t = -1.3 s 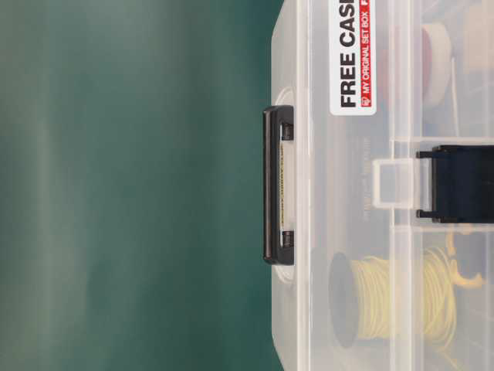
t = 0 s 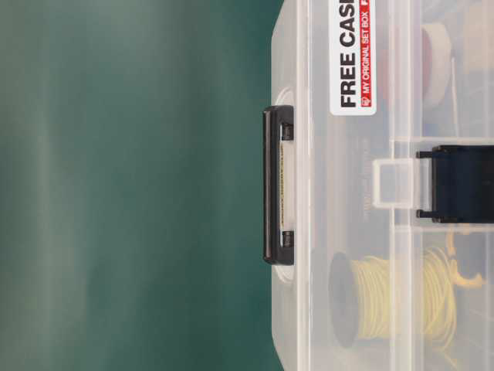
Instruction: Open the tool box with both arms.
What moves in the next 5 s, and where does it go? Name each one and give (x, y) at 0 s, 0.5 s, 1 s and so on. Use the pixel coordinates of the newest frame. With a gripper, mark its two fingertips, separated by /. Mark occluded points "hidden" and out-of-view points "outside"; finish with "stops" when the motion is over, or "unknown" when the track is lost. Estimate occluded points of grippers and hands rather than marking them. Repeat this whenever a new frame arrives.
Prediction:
translucent toolbox lid: (340, 184) (340, 183) (338, 183) (322, 183) (291, 184) (270, 184) (255, 185) (241, 186) (242, 187) (243, 187) (246, 189)
right gripper: outside outside outside outside outside outside outside outside outside (203, 37)/(211, 36) (210, 46)/(218, 44)

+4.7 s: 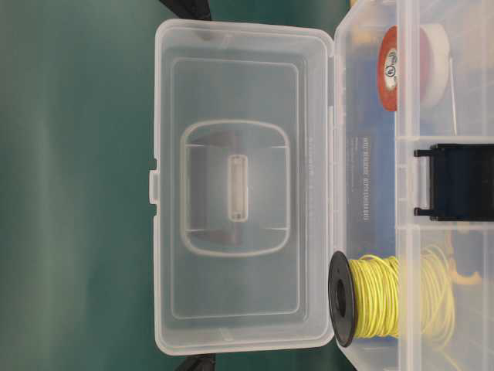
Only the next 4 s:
translucent toolbox lid: (243, 187) (248, 190) (254, 190) (274, 190) stops
left gripper: (201, 348)/(211, 347) (212, 341)/(221, 341) (226, 337)/(235, 337) (244, 369)/(250, 369) outside outside outside outside outside
right gripper: (203, 37)/(211, 36) (215, 52)/(222, 49) (222, 51)/(229, 49) (225, 19)/(232, 15) (220, 15)/(226, 11) (231, 20)/(239, 15) (239, 22)/(247, 16) outside outside

